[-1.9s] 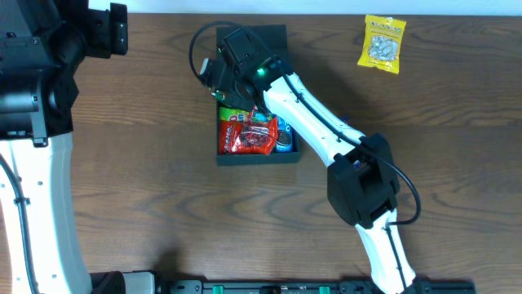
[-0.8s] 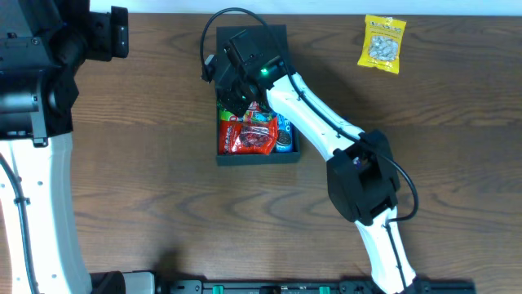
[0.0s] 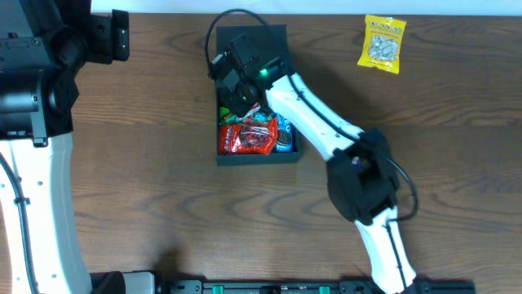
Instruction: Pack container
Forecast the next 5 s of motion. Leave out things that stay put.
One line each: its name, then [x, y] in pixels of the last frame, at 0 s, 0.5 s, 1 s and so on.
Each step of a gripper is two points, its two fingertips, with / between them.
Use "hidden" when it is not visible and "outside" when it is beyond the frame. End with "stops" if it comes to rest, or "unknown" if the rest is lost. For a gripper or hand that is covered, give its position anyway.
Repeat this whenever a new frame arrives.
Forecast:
right gripper: [235, 113]/[241, 115] [239, 131]/[244, 133] [232, 126]/[237, 129] [277, 84]/[283, 87] [311, 80]/[316, 85] [273, 147]/[278, 150] [274, 150]/[280, 155] [267, 120]/[272, 124] [267, 143]/[272, 147] [266, 139]/[271, 143] [294, 92]/[300, 97]

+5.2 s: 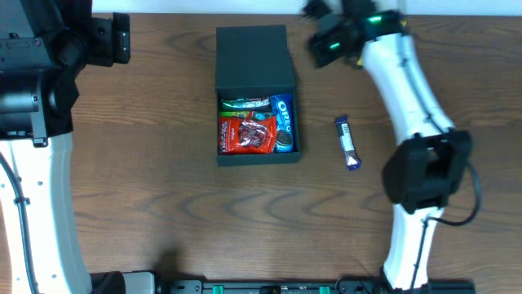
yellow candy bag: [382, 44] [382, 44] [382, 43] [383, 42] [367, 43] [300, 65] [278, 86] [266, 107] [254, 128] [251, 135] [252, 136]
left gripper: [122, 59]/[122, 20] [122, 58]/[122, 19] [127, 61]/[127, 21] [133, 63]/[133, 24] stops
right gripper: [314, 62]/[319, 67] [373, 54]/[374, 29] [372, 55]/[375, 34] [372, 55]/[375, 38] [359, 56]/[362, 39] [307, 76]/[312, 66] [287, 86]/[295, 82] [275, 93]/[286, 94] [263, 100]/[277, 107] [260, 126]/[274, 133] [264, 140]/[276, 146]

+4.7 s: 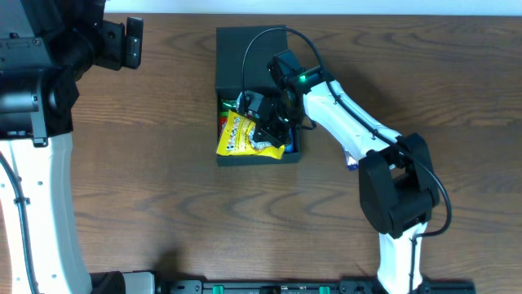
right gripper: [259, 139]/[273, 145] [267, 140]/[279, 146] [274, 141]/[284, 147] [267, 128]/[279, 134] [253, 120]/[271, 128] [246, 120]/[268, 129] [244, 117]/[266, 125] [246, 117]/[267, 123] [263, 124]/[280, 128] [303, 116]/[316, 120] [336, 121]/[348, 122]

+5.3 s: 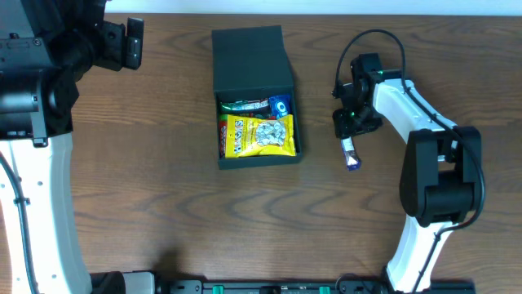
dark green box with hinged lid: [255, 98] [255, 98] [255, 98] [255, 98] [255, 98] [255, 98] [256, 98] [256, 98] [256, 96] [255, 92] [254, 140]
dark blue snack bar: [347, 142] [350, 138] hidden hidden hidden [247, 110] [247, 110] [247, 110] [247, 110] [247, 112] hidden
left gripper: [133, 65]/[135, 24] [133, 65]/[136, 24] [132, 65]/[137, 25] [131, 66]/[137, 27] [131, 61]/[135, 26] [146, 59]/[149, 35] [191, 71]/[192, 65] [212, 78]/[212, 74] [212, 71]/[212, 66] [210, 52]/[210, 46] [198, 59]/[198, 51]
right gripper: [338, 136]/[352, 135] [342, 129]/[352, 128] [302, 120]/[310, 120] [246, 110]/[253, 113] [268, 91]/[275, 95] [299, 74]/[303, 72] [308, 76]/[308, 70] [298, 81]/[298, 74] [295, 76]/[295, 65] [301, 70]/[302, 59] [308, 84]/[310, 79]

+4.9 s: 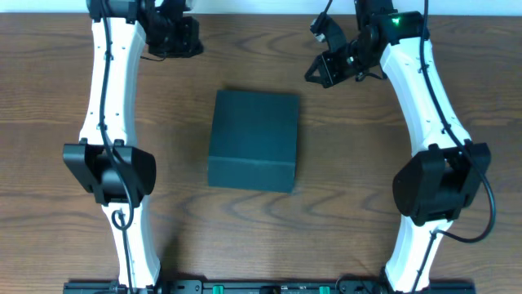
dark green box with hinged lid: [254, 140] [252, 137] [252, 135] [257, 135] [263, 134] [268, 134] [268, 134] [268, 130] [268, 127] stops
left gripper: [200, 53]/[200, 46] [197, 93]/[198, 87] [209, 115]/[210, 110] [214, 107]/[215, 102] [216, 93]/[217, 87] [218, 78]/[219, 72] [256, 124]/[259, 119] [256, 128]/[259, 123] [256, 128]/[259, 123] [250, 121]/[252, 116] [242, 111]/[243, 106]
right gripper: [307, 79]/[309, 74] [306, 109]/[306, 103] [299, 119]/[299, 112] [311, 114]/[311, 108] [322, 110]/[322, 103] [334, 106]/[333, 98] [294, 185]/[291, 162] [285, 184]/[287, 162] [287, 187]/[289, 164] [296, 178]/[298, 156] [307, 165]/[310, 147]

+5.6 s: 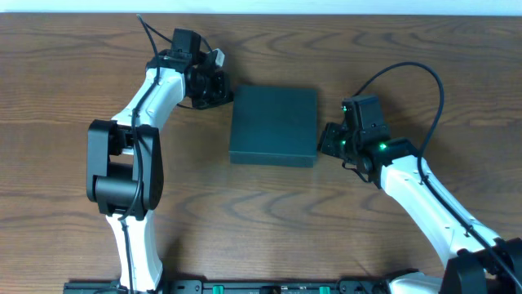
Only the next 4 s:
left gripper: [232, 100]/[232, 95] [219, 153]/[222, 137] [205, 206]/[211, 180] [193, 246]/[200, 211] [185, 234]/[188, 196] [179, 225]/[177, 186] [179, 231]/[174, 193] stops
right gripper: [319, 149]/[323, 135] [340, 191]/[351, 179] [361, 232]/[379, 223] [377, 265]/[402, 260] [370, 268]/[404, 264] [364, 270]/[405, 268] stops

